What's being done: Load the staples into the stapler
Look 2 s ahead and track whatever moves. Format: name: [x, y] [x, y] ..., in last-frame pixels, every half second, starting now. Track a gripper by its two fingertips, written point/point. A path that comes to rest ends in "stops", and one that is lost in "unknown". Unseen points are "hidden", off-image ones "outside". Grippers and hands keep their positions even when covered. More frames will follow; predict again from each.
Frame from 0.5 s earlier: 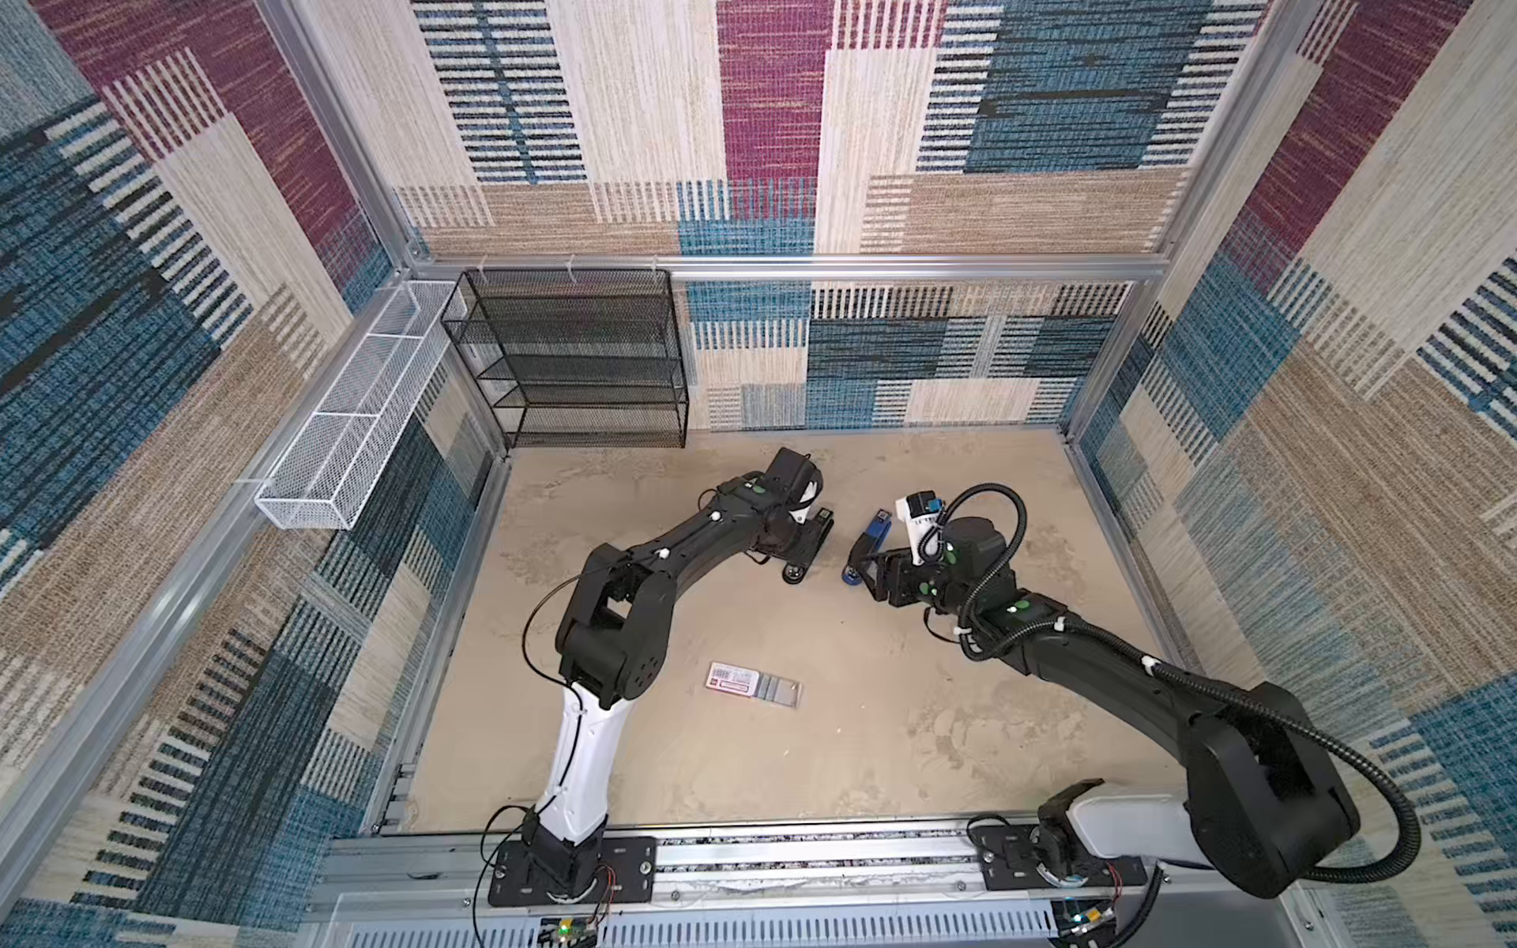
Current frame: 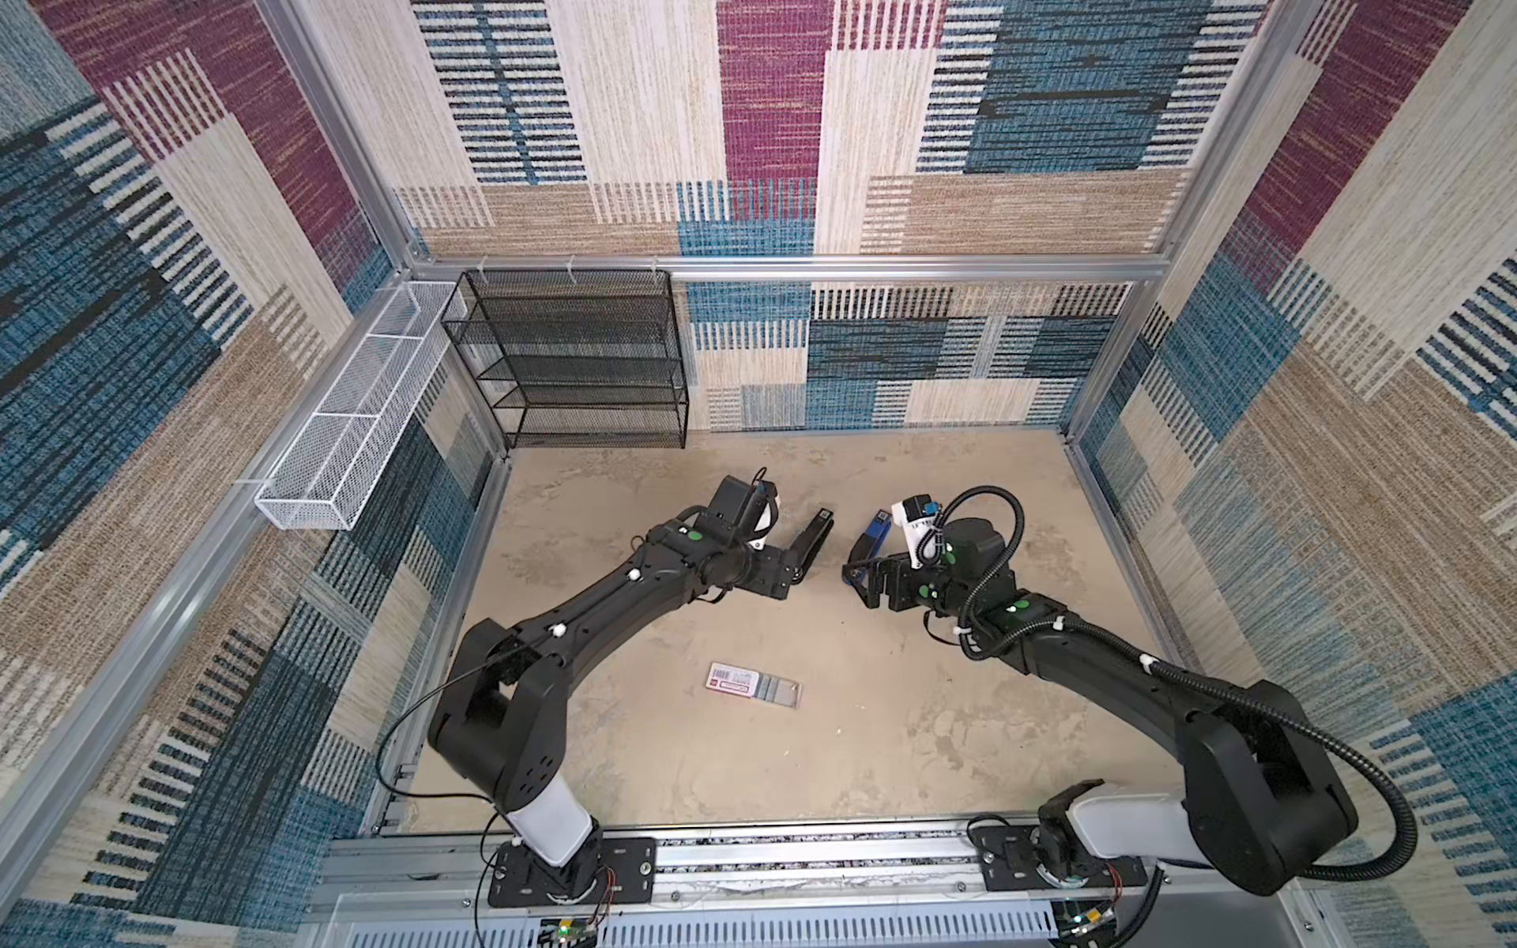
robot's left gripper: [741, 560]/[791, 574] [671, 591]/[732, 599] [580, 599]/[643, 590] [554, 603]/[614, 593] [564, 572]/[623, 565]
robot's right gripper: [845, 569]/[887, 560] [855, 564]/[904, 555] [942, 542]/[1005, 549] [1003, 555]/[1067, 575] [992, 551]/[1055, 560]

